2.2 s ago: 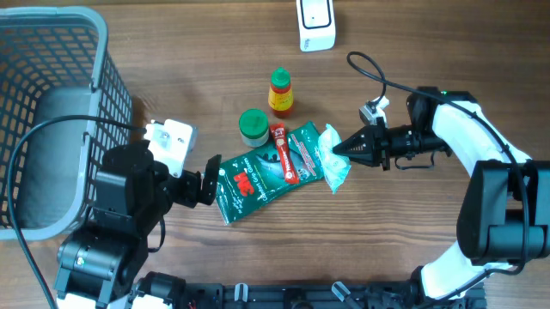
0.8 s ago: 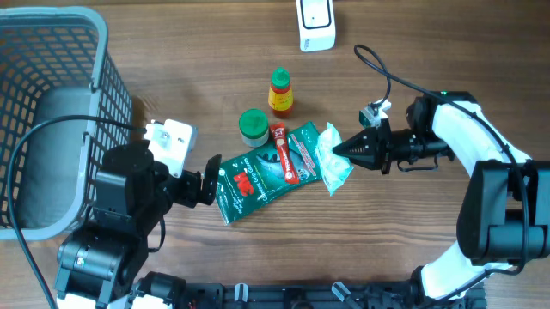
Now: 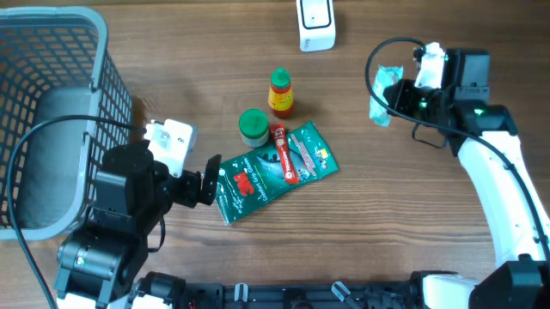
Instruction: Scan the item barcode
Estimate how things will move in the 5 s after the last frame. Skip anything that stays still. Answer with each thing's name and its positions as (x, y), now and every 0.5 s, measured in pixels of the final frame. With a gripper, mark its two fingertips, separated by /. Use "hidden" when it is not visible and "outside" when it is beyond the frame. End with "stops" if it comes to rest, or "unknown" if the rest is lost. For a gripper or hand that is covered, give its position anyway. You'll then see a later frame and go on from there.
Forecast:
small teal packet: (385, 94) (337, 39) (314, 10) (338, 14) (448, 42) (517, 113) hidden (533, 122) stops
red sauce bottle with green cap: (281, 94) (281, 94) (281, 94) (281, 94) (281, 94) (281, 94) (281, 94) (281, 94) (281, 94) (281, 94) (299, 101)
robot's right gripper: (385, 90)/(386, 90) (337, 39)/(338, 39) outside (329, 8)/(330, 8) (500, 38)/(502, 38) (535, 113)/outside (458, 69)/(479, 109) (312, 67)/(345, 85) (262, 62)/(302, 65) (270, 72)/(295, 72) (290, 80)/(306, 80)

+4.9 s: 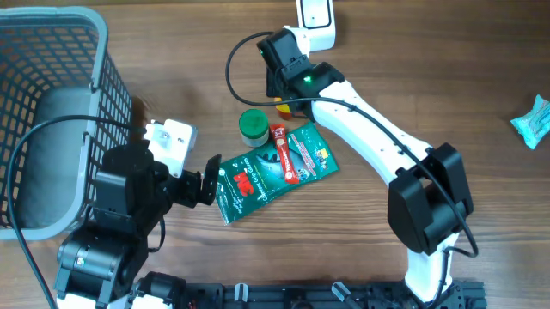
red sauce bottle with green cap: (285, 97) (356, 118) (378, 119) (378, 121) (378, 122) (374, 124) (377, 129) (385, 135) (393, 140) stops
robot's right gripper: (282, 75)/(298, 76) (362, 89)/(377, 97) (394, 93)/(401, 114) (375, 73)/(414, 99) (355, 105)/(399, 95) (367, 112)/(386, 110) (386, 120)/(404, 132) (395, 91)/(423, 130) (395, 85)/(442, 98) (377, 121)/(417, 119) (385, 138)/(415, 137)

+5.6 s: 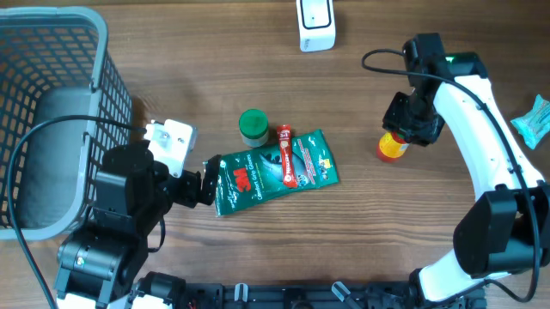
red sauce bottle with green cap: (394, 142) (376, 133) (376, 133) (376, 133) (375, 134) (373, 136) (373, 155) (366, 190) (338, 186) (328, 175) (338, 151)
robot's right gripper: (392, 131)/(410, 140) (362, 119)/(394, 150) (393, 100)/(421, 137) (390, 113)/(406, 151) (359, 120)/(376, 155) (357, 129)/(366, 148) (356, 147)/(366, 169) (355, 180)/(368, 203) (322, 191)/(331, 217) (317, 176)/(322, 202) (321, 158)/(326, 182)

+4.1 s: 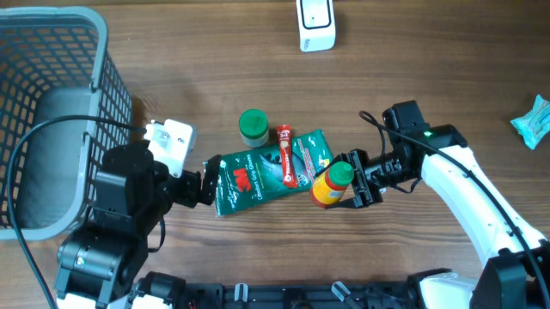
red sauce bottle with green cap: (332, 184) (327, 173) (341, 146) (372, 79) (350, 38) (325, 3) (315, 18) (483, 37) (502, 87) (510, 96) (511, 96)
robot's right gripper: (318, 179)/(326, 206) (316, 176)/(320, 200) (331, 136)/(334, 161) (375, 56)/(374, 79) (368, 11)/(365, 30) outside outside/(339, 3) (514, 21)/(518, 45) (525, 79)/(536, 100) outside (404, 64)/(426, 100)

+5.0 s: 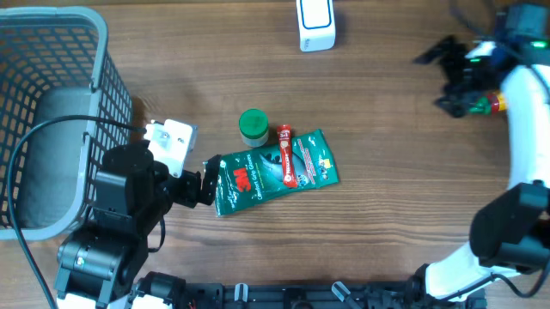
small jar with green lid: (253, 128) (253, 128) (253, 128) (286, 124) (337, 119) (352, 120) (352, 120) (353, 121) (362, 130) stops
red Nescafe stick sachet: (287, 156) (287, 156) (287, 156) (296, 161) stops
robot's right gripper: (404, 64)/(426, 100) (257, 90)/(295, 95) (237, 121)/(271, 114) (266, 123)/(291, 116) (339, 116)/(377, 124) (331, 117)/(360, 147) (350, 90)/(358, 129) (353, 103)/(359, 128) (350, 130)/(386, 131) (359, 104)/(394, 134) (362, 99)/(369, 139)

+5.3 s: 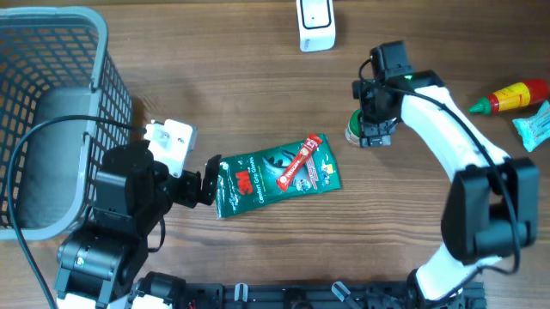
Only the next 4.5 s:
small jar with green lid: (361, 128) (359, 128) (362, 138) (363, 140) (363, 140) (359, 150) (348, 174) (337, 198) (334, 199) (353, 121)
robot's right gripper: (356, 101)/(362, 140) (349, 123)/(362, 145) (345, 148)/(380, 150) (357, 113)/(387, 144) (353, 132)/(374, 164) (356, 133)/(369, 154) (343, 150)/(362, 169) (323, 186)/(343, 202) (307, 197)/(331, 210) (345, 96)/(372, 107)

